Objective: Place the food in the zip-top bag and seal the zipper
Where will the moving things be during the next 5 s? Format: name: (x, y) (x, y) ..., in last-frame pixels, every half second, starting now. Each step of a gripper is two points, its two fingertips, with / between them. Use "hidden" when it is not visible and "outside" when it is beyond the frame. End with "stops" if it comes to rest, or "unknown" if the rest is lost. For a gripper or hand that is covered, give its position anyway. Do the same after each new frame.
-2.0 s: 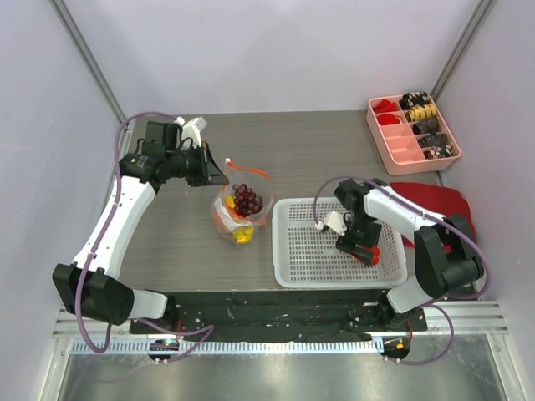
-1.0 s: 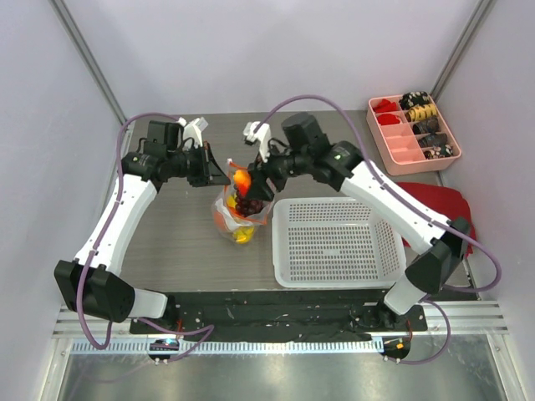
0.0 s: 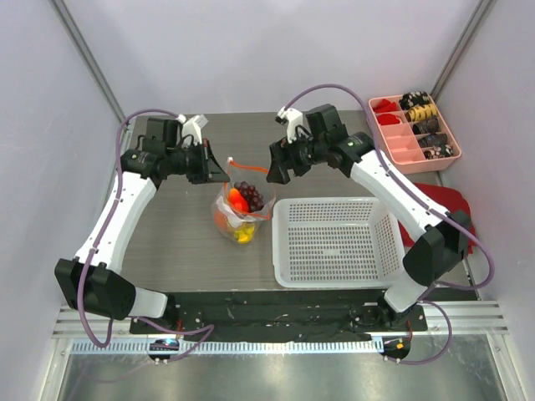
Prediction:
clear zip-top bag with orange zipper: (242, 203) (241, 203) (236, 225) (236, 230) (238, 229) (239, 228) (242, 229) (245, 227) (247, 221) (251, 223) (252, 227)
red-orange mango: (238, 200) (235, 204) (228, 220) (228, 226) (230, 228) (232, 227) (235, 226) (240, 223) (244, 217) (248, 218) hidden
dark purple grape bunch: (250, 196) (247, 198) (241, 224) (242, 232) (246, 233) (249, 229) (251, 228) (255, 227) (257, 224) (263, 220) (264, 226)
yellow toy fruit: (242, 233) (239, 235) (223, 249) (218, 253) (219, 254) (221, 255) (223, 255) (225, 253) (227, 242) stops
robot's left gripper: (229, 178)/(229, 178) (227, 168)/(227, 168) (236, 189)/(236, 189) (240, 196)/(241, 196) (244, 195)/(244, 195) (244, 195)/(245, 195) (247, 195)/(247, 195) (250, 186)/(250, 186) (249, 173)/(249, 173) (234, 168)/(235, 171) (242, 193)/(256, 209)
robot's right gripper: (268, 179)/(284, 168) (253, 186)/(253, 186) (222, 208)/(230, 202) (278, 200)/(284, 174) (267, 210)/(268, 186) (260, 197)/(260, 189) (254, 202)/(255, 178) (251, 203)/(252, 181) (244, 205)/(248, 179) (262, 192)/(272, 162) (281, 205)/(296, 191)

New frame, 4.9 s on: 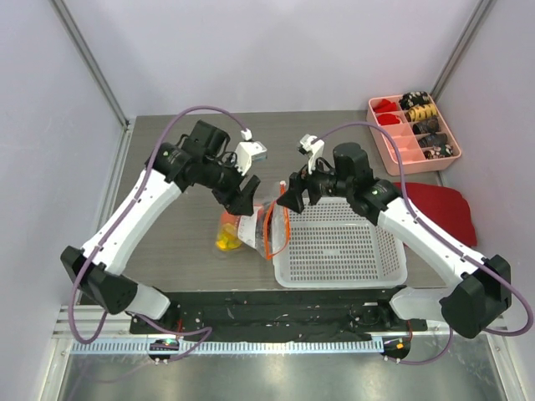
clear zip-top bag with orange zipper: (252, 227) (252, 227) (252, 228) (241, 223) (234, 225) (237, 228) (241, 231) stops
dark purple grape bunch: (264, 226) (264, 226) (264, 227) (250, 225) (245, 233) (247, 236) (248, 239) (249, 237) (252, 235) (256, 234) (258, 232)
robot's left gripper: (241, 197)/(253, 212) (260, 194)/(276, 214) (258, 200)/(273, 218) (245, 195)/(263, 211) (235, 203)/(235, 203) (245, 210)/(245, 210) (246, 213)/(246, 213) (244, 211)/(244, 211) (244, 200)/(244, 204) (256, 188)/(259, 207) (263, 189)/(265, 200)
robot's right gripper: (278, 200)/(292, 185) (285, 213)/(299, 207) (284, 218)/(287, 217) (269, 208)/(269, 208) (244, 215)/(247, 214) (284, 214)/(295, 185) (268, 214)/(272, 185) (259, 195)/(259, 195) (262, 197)/(262, 197) stops

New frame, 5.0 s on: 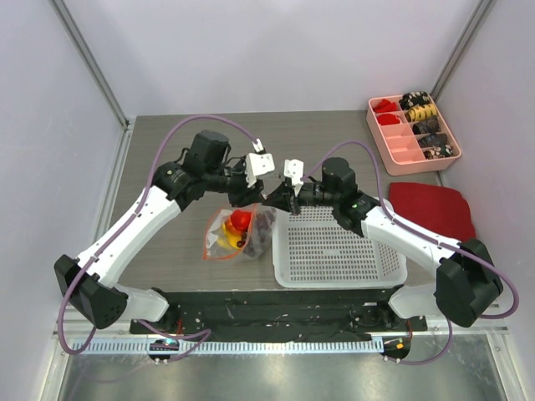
clear zip-top bag with orange zipper: (239, 232) (238, 227) (240, 215) (239, 208) (241, 205) (243, 204) (245, 193) (253, 147) (266, 161) stops
red-orange mango: (241, 220) (240, 215) (242, 206) (242, 198) (244, 195) (246, 193) (251, 184) (255, 139) (277, 155) stops
dark purple grape bunch: (258, 231) (256, 230) (252, 223) (252, 216) (253, 213) (255, 212) (257, 204) (263, 154) hidden hidden hidden
yellow toy fruit: (231, 236) (227, 232) (226, 230) (225, 225) (226, 222) (228, 221) (230, 210) (238, 161) (243, 155) stops
robot's left gripper: (263, 189)/(265, 199) (259, 195)/(259, 196) (224, 203)/(224, 203) (193, 206)/(193, 207) (180, 202)/(190, 214) (221, 185)/(231, 200) (238, 177)/(238, 178) (247, 123)/(247, 123) (262, 176)/(263, 177) (246, 146)/(262, 166) (183, 164)/(208, 168)
robot's right gripper: (261, 201)/(261, 201) (262, 197)/(262, 197) (268, 178)/(268, 178) (273, 170)/(273, 170) (273, 168)/(273, 168) (272, 169)/(272, 169) (274, 168)/(276, 165) (293, 153)/(316, 138) (313, 162)/(339, 148) (327, 173)/(354, 162) (341, 181)/(369, 177)

